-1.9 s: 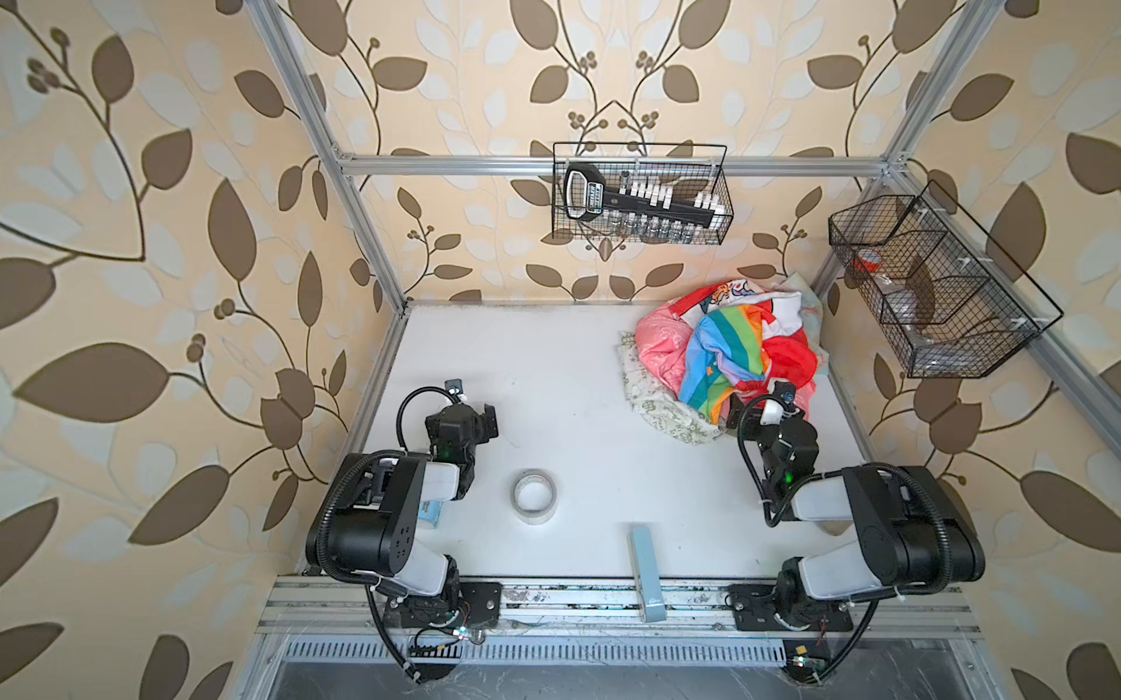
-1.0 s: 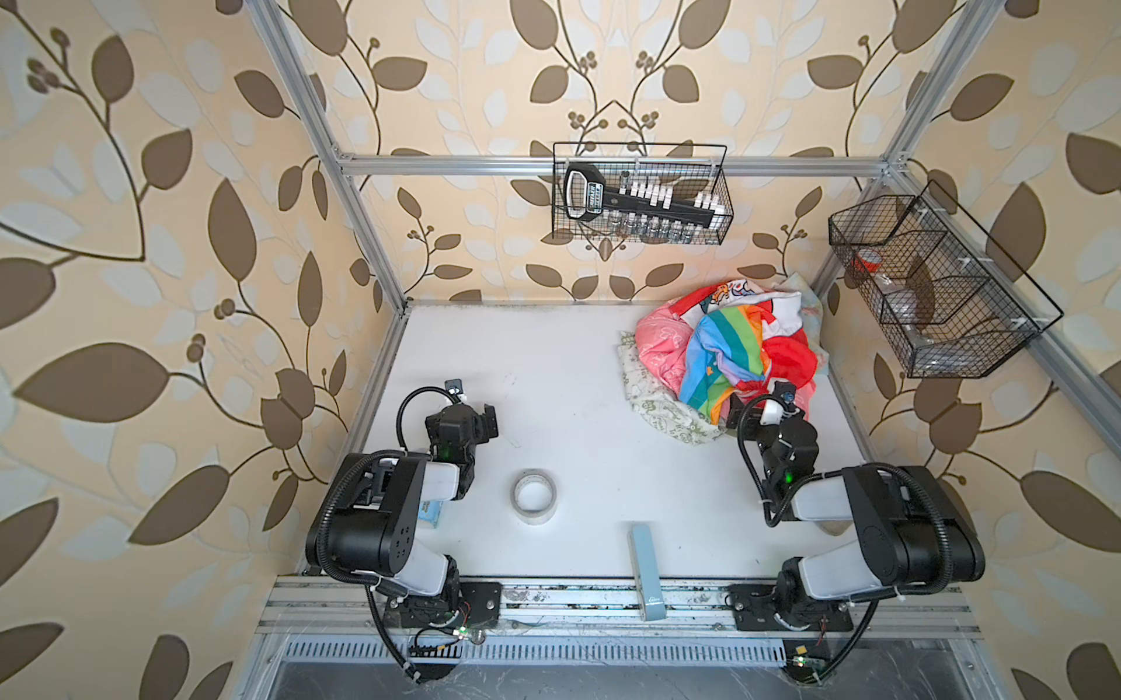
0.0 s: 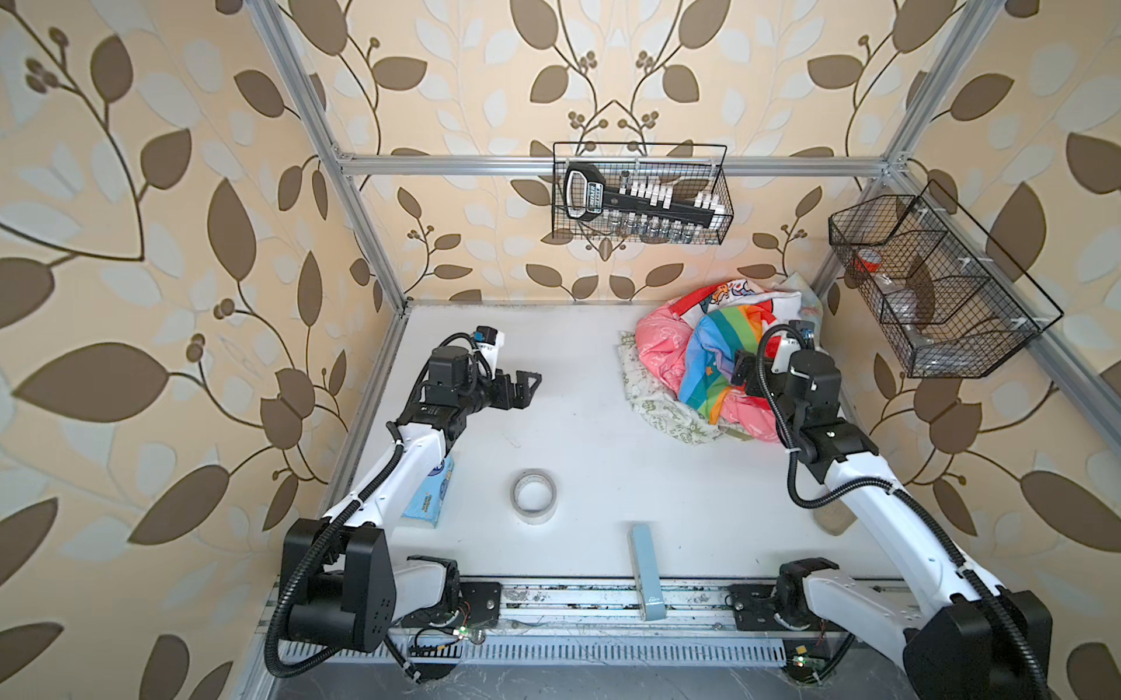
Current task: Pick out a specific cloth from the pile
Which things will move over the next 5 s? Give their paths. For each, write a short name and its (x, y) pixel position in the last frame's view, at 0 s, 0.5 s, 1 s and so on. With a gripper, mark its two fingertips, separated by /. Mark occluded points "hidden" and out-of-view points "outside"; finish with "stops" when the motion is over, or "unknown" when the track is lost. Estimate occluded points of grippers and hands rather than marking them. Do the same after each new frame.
pink patterned cloth: (697, 364) (697, 364) (697, 364) (697, 364) (697, 364) (718, 359) (729, 344) (734, 317) (719, 275) (665, 284) (602, 305)
rainbow, red and white cloth: (743, 346) (743, 346) (743, 346) (743, 346) (743, 346) (757, 351) (776, 359) (797, 372) stops
left gripper: (501, 371)/(541, 376) (545, 394)/(575, 408) (550, 395)/(580, 409) (550, 392)/(581, 406) stops
right gripper: (736, 357)/(793, 364) (659, 355)/(701, 339) (627, 353)/(659, 336) (645, 360)/(664, 347) (659, 362)/(666, 357) (689, 325)/(696, 321) (716, 283)/(723, 278) (737, 237)/(744, 230) (758, 178)/(765, 174) (703, 193)/(709, 189) (629, 226)/(635, 221)

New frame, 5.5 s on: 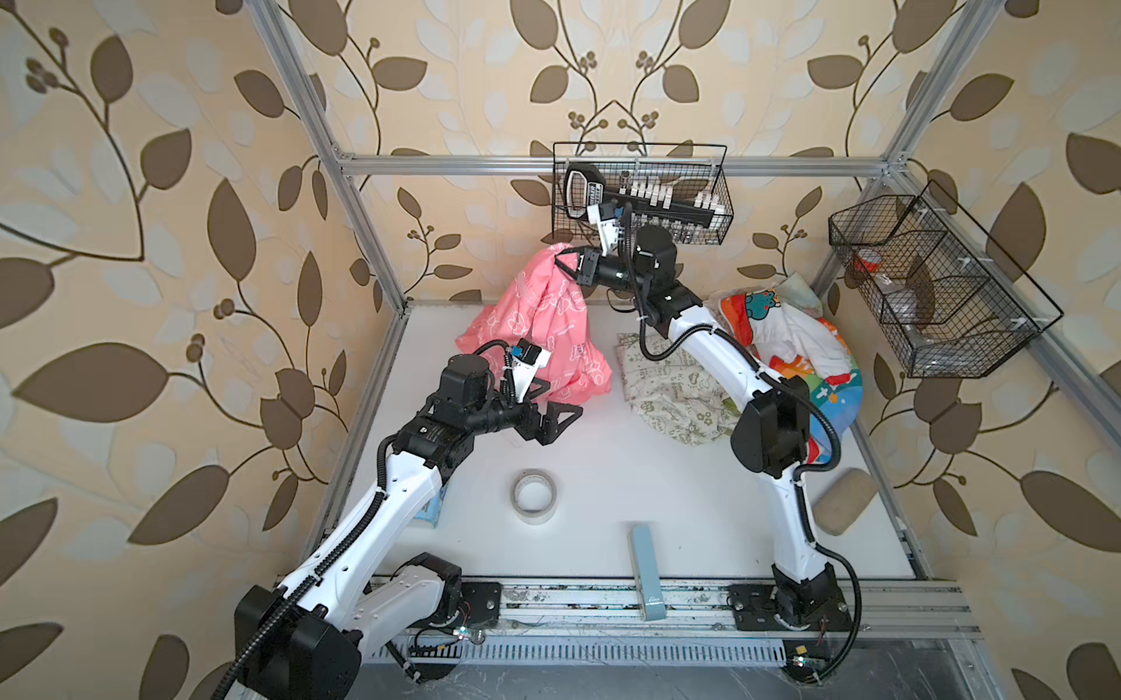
pink patterned cloth: (540, 327) (535, 350) (530, 372) (516, 373) (503, 372) stops
left gripper: (550, 385)/(583, 411) (551, 387)/(584, 411) (552, 388)/(585, 411) (552, 389)/(585, 411) (552, 389)/(585, 411) (552, 387)/(585, 411) (536, 389)/(573, 411) (497, 398)/(543, 409) (457, 407)/(513, 407) (439, 415)/(500, 409) (434, 415)/(497, 406)
right gripper: (555, 259)/(560, 254) (555, 311)/(560, 305) (555, 362)/(559, 357) (544, 373)/(547, 367) (539, 376)/(543, 365) (548, 367)/(562, 350) (587, 359)/(621, 340) (648, 376)/(692, 368) (709, 394)/(763, 397) (732, 403)/(792, 412) (732, 397)/(792, 408)

